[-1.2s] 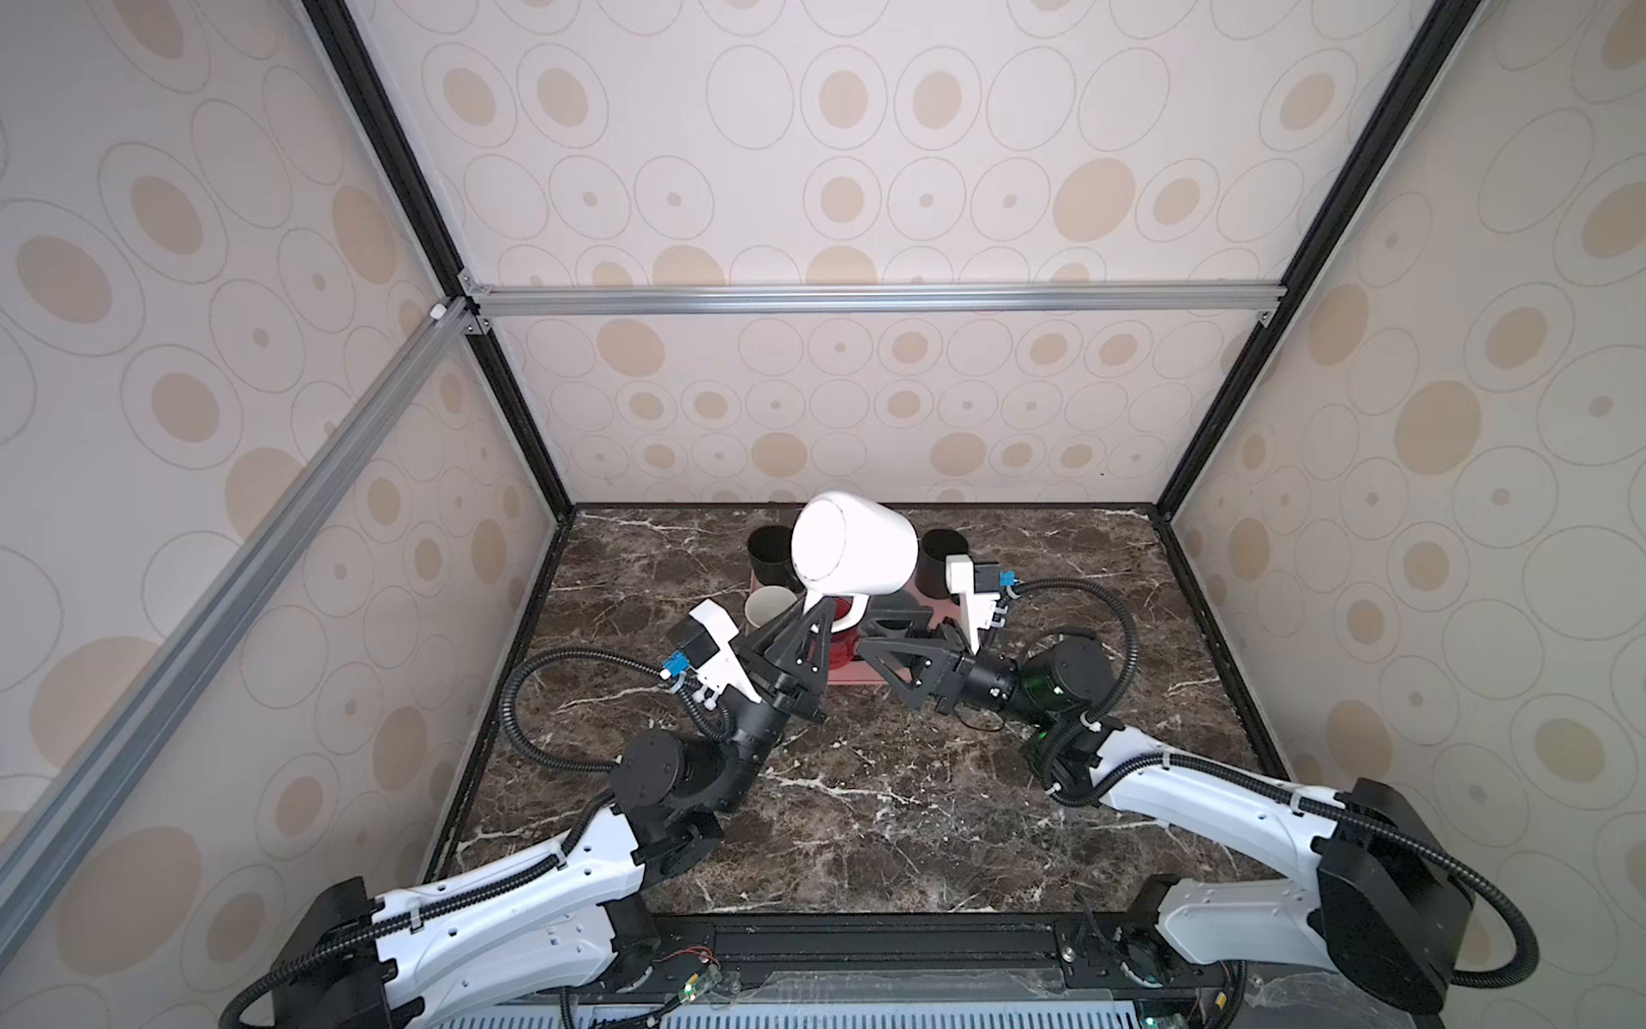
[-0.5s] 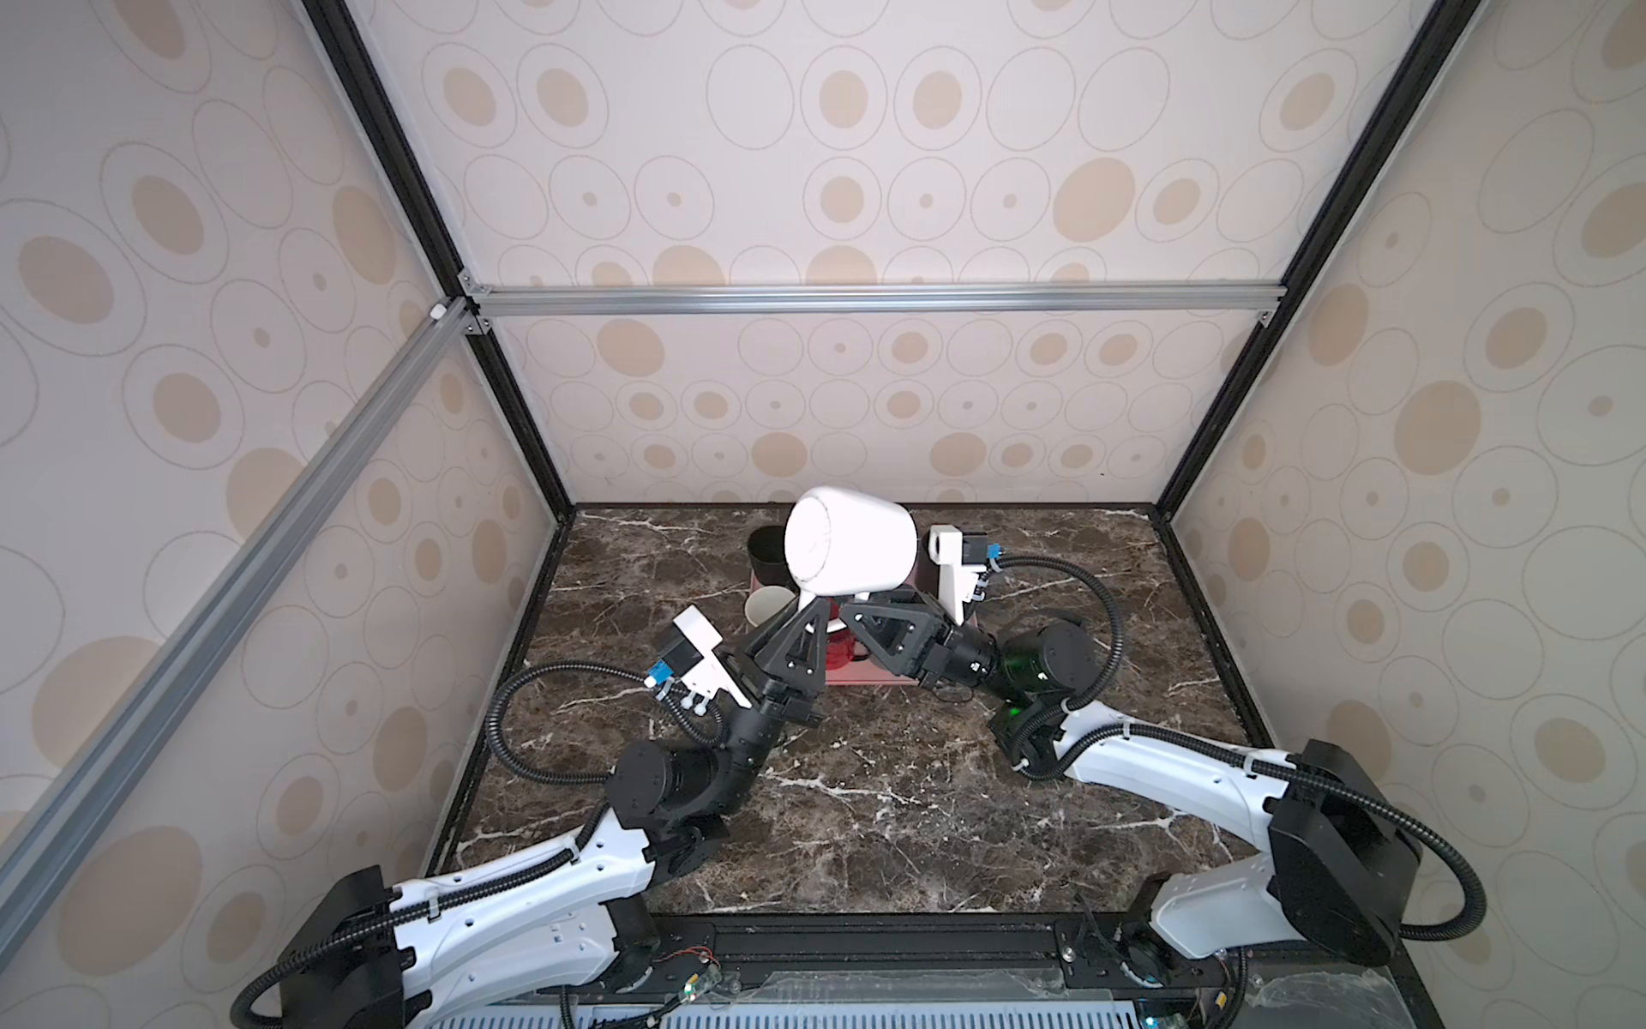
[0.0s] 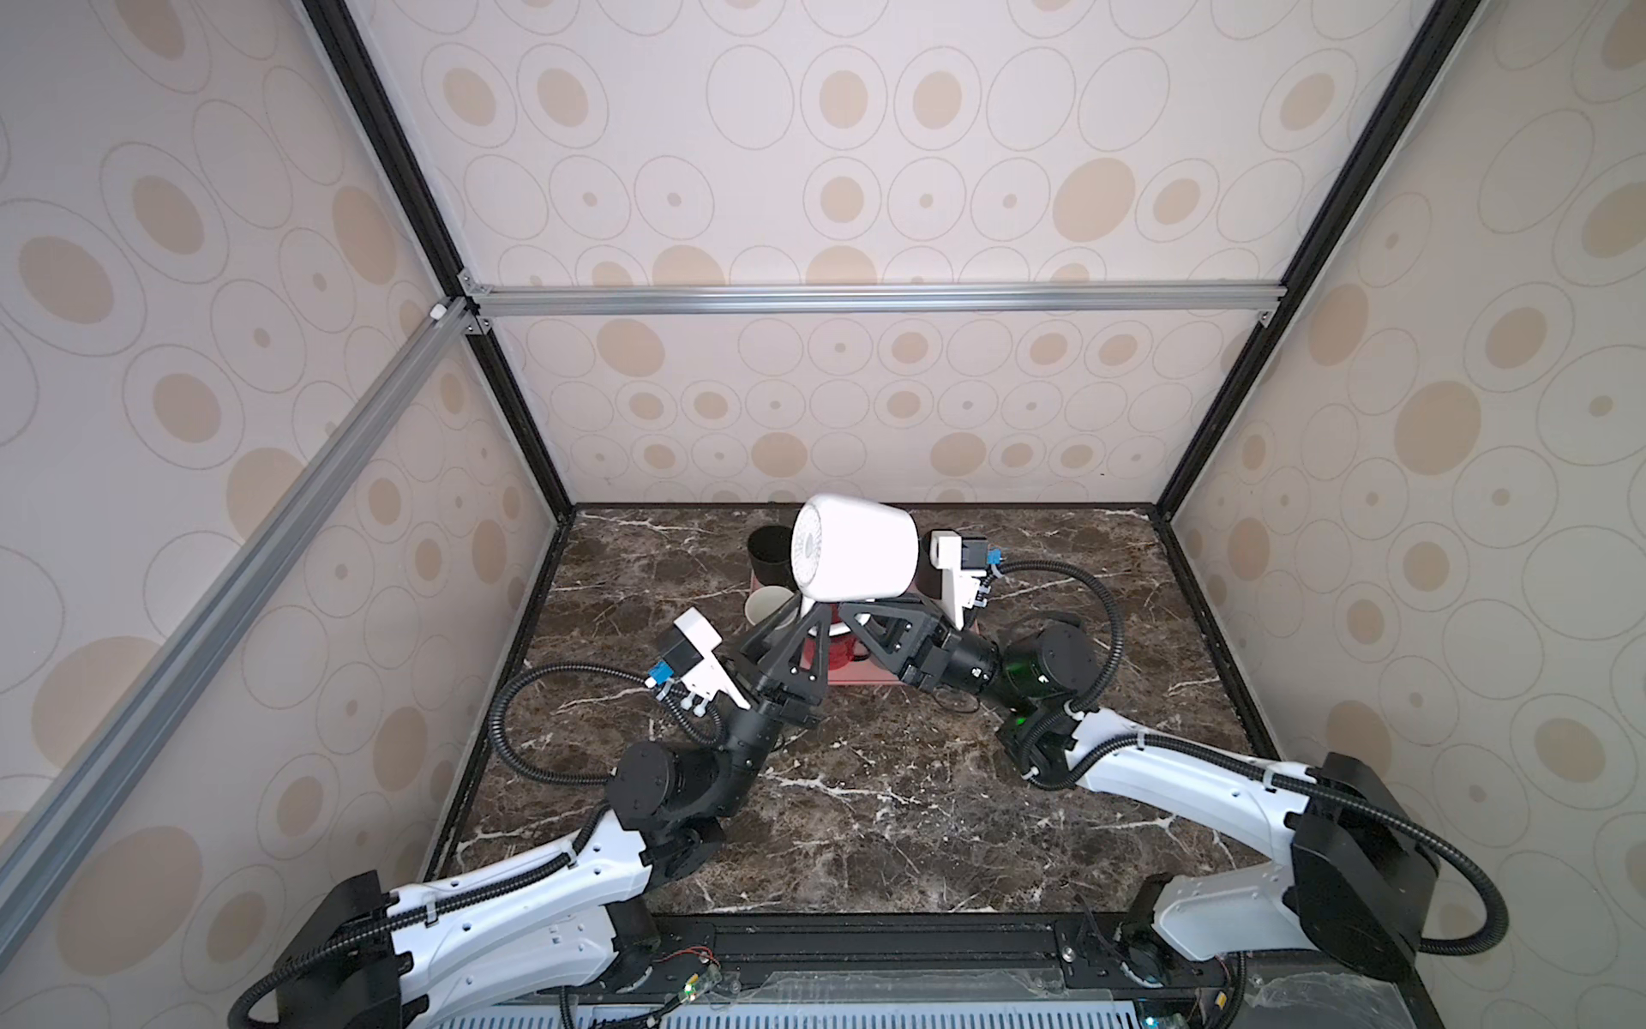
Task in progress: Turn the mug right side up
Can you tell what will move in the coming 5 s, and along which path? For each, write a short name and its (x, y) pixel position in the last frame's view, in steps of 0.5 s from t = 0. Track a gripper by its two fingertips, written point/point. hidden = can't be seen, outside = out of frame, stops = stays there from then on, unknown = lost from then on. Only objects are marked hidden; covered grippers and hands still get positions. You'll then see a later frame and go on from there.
white mug: (854, 553) (913, 585) (951, 613) (957, 635) stops
robot's left gripper: (809, 595)/(823, 605) (753, 614)/(798, 631) (736, 640)/(785, 652) (725, 646)/(773, 657) (721, 648)/(770, 658) (722, 649)/(770, 658) (728, 651)/(780, 659) (697, 603)/(761, 588) (616, 609)/(680, 584) (594, 644)/(659, 626) (606, 650)/(670, 637)
robot's right gripper: (843, 611)/(841, 607) (900, 627)/(904, 624) (985, 654)/(993, 653) (979, 656)/(987, 654) (973, 661)/(980, 659) (967, 665)/(974, 662) (956, 658)/(997, 645) (973, 640)/(1039, 634) (987, 631)/(1054, 632) (1003, 620)/(1072, 626) (1009, 625)/(1078, 632)

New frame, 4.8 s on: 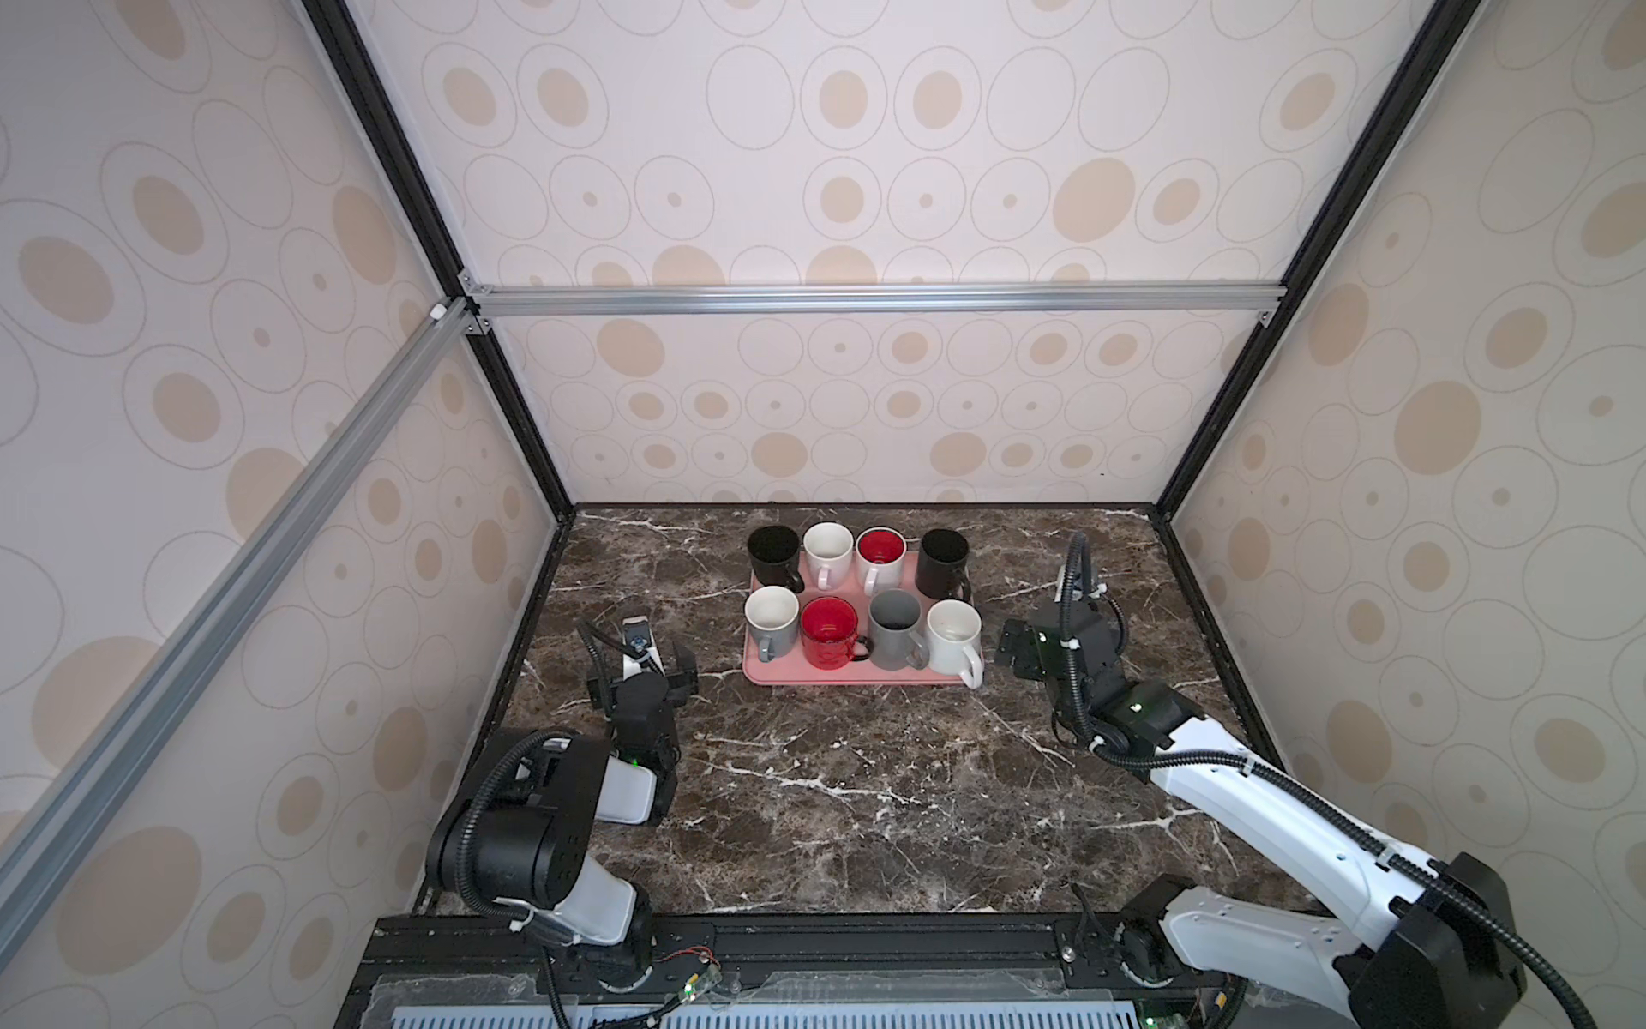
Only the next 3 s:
robot's right gripper: (1010, 617)/(1079, 627) (1009, 613)/(1079, 616) (1067, 626)/(1136, 632) (1042, 646)/(1103, 644) stops

